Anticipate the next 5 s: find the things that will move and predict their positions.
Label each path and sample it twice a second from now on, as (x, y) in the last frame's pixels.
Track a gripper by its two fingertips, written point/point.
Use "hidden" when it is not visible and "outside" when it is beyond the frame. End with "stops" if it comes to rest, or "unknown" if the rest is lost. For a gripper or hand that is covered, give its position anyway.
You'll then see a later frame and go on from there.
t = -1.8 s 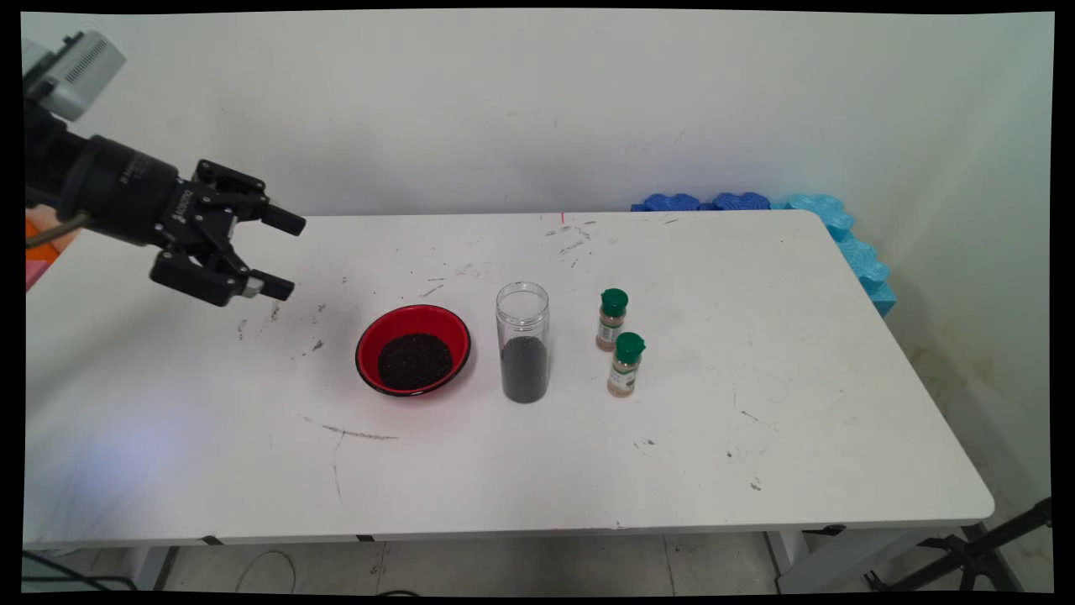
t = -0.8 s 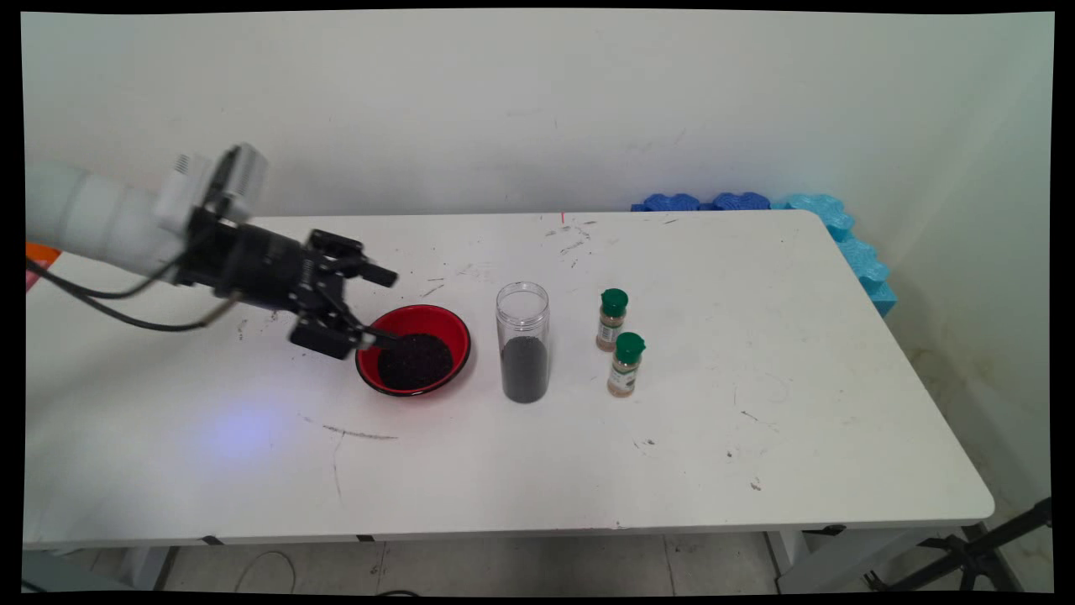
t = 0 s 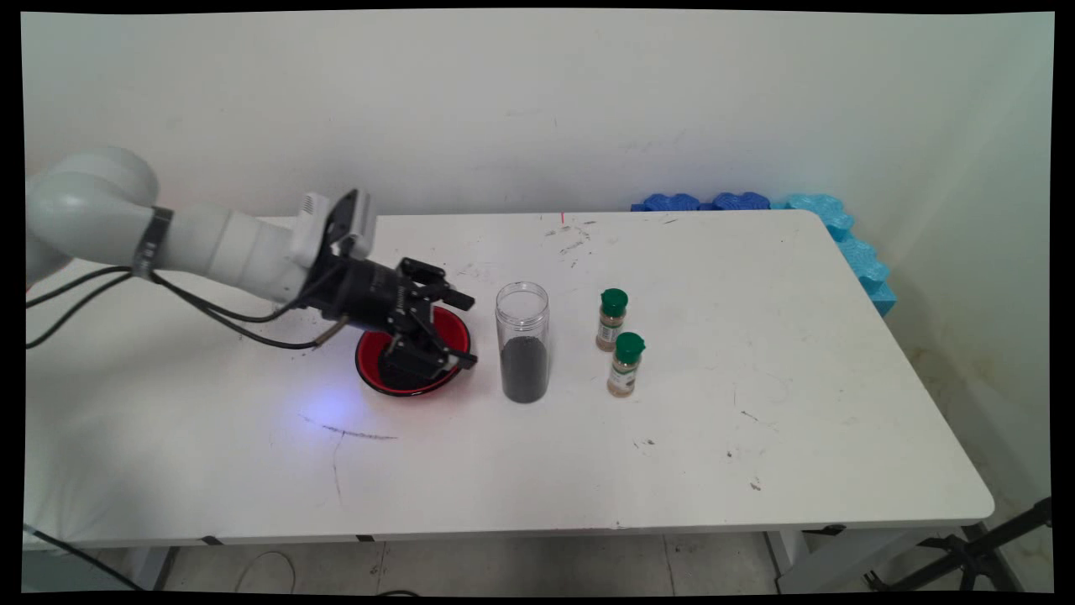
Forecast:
clear jar with black granules: (524, 343) (524, 343) (523, 341) (519, 338) (516, 334) (475, 316) (435, 298) (398, 292) (365, 295) (346, 314) (344, 334)
black two-finger gripper: (472, 304)/(475, 361) (498, 308)/(502, 364) (516, 311)/(518, 364) (520, 311)/(520, 358) (524, 311)/(522, 351) (486, 293)/(482, 334) (448, 275)/(441, 318) (413, 268)/(406, 307) (379, 270)/(375, 301) (360, 292)/(359, 314) (359, 314)/(359, 328)

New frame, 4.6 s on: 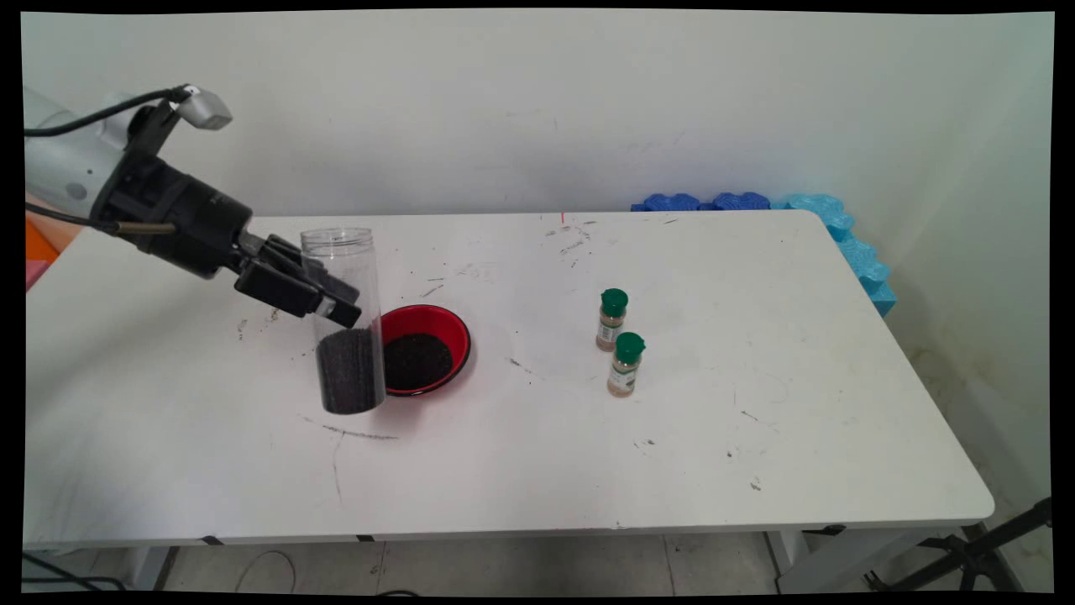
clear jar with black granules: (344, 319) (344, 338) (355, 335) (367, 330) (378, 333) (390, 334) (402, 333) (412, 332) (419, 328) (426, 325) (432, 323)
black two-finger gripper: (358, 297)/(358, 318) (359, 318)/(359, 330) (365, 322)/(370, 320) (368, 328)/(381, 310) (369, 334)/(391, 306) (374, 338)/(400, 302) (380, 341)/(410, 296) (387, 343)/(419, 292) (395, 344)/(426, 290) (403, 344)/(433, 288) (408, 344)/(437, 286)

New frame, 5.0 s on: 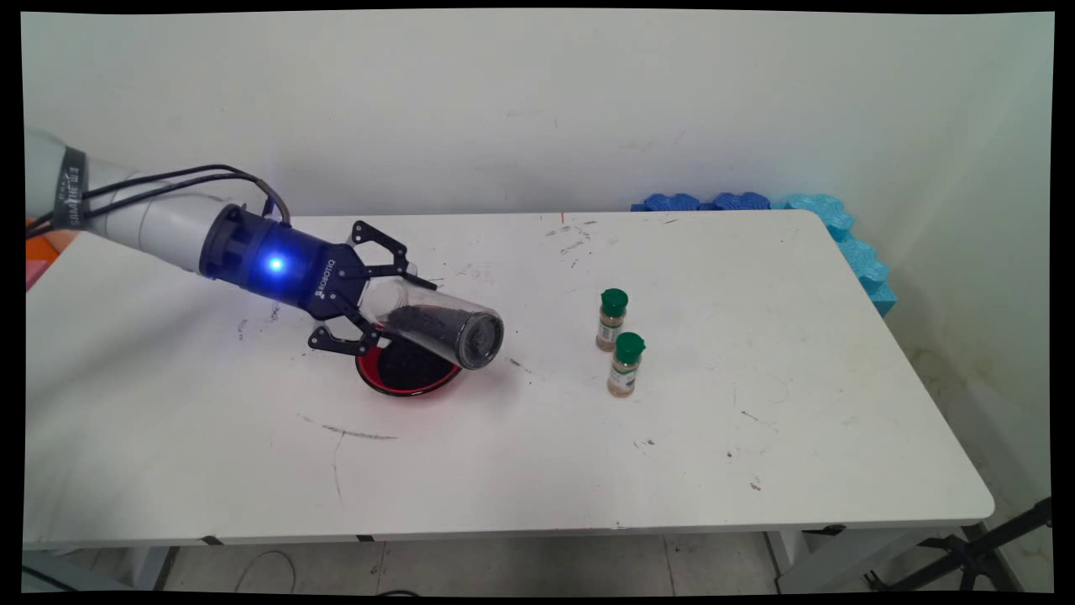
clear jar with black granules: (432, 323) (440, 316) (445, 310) (450, 304) (453, 301) (453, 302) (451, 306) (448, 313) (442, 313) (445, 302) (451, 286)
black two-finger gripper: (408, 344)/(437, 286) (413, 341)/(441, 281) (417, 336)/(445, 276) (422, 331)/(447, 271) (424, 328)/(450, 268) (426, 327)/(451, 267) (428, 323)/(453, 269) (430, 318)/(452, 275) (434, 310)/(452, 282) (443, 296)/(457, 279) (455, 279)/(464, 273)

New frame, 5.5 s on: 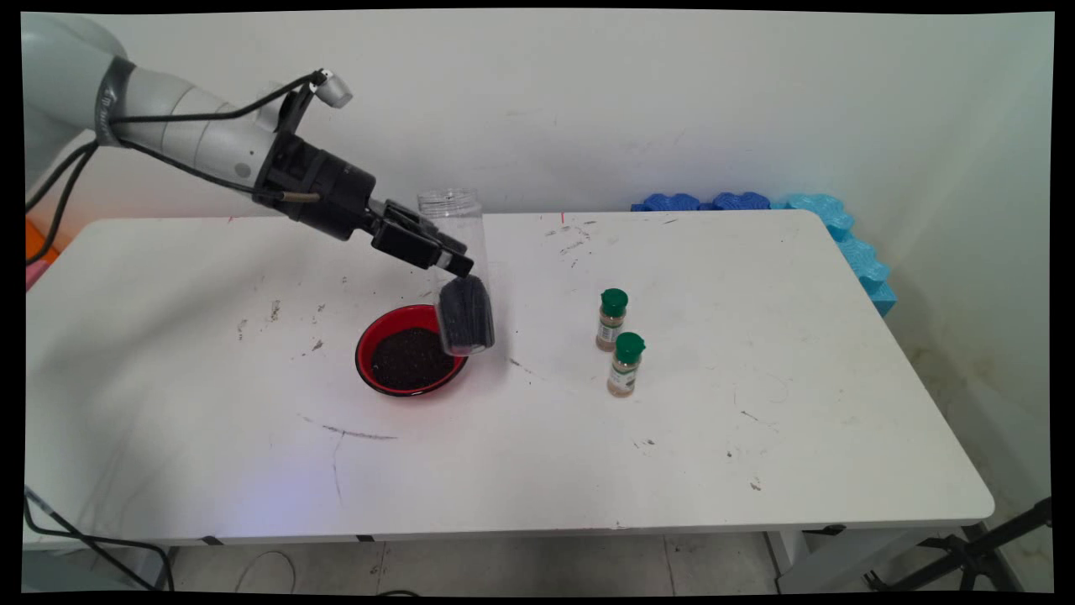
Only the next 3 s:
clear jar with black granules: (457, 272) (472, 257) (494, 262) (517, 280) (528, 298) (532, 311) (532, 316)
black two-finger gripper: (465, 264)/(470, 267) (482, 236)/(482, 268) (507, 240)/(506, 279) (526, 258)/(528, 295) (537, 275)/(540, 312) (540, 288)/(544, 324) (541, 294)/(546, 329)

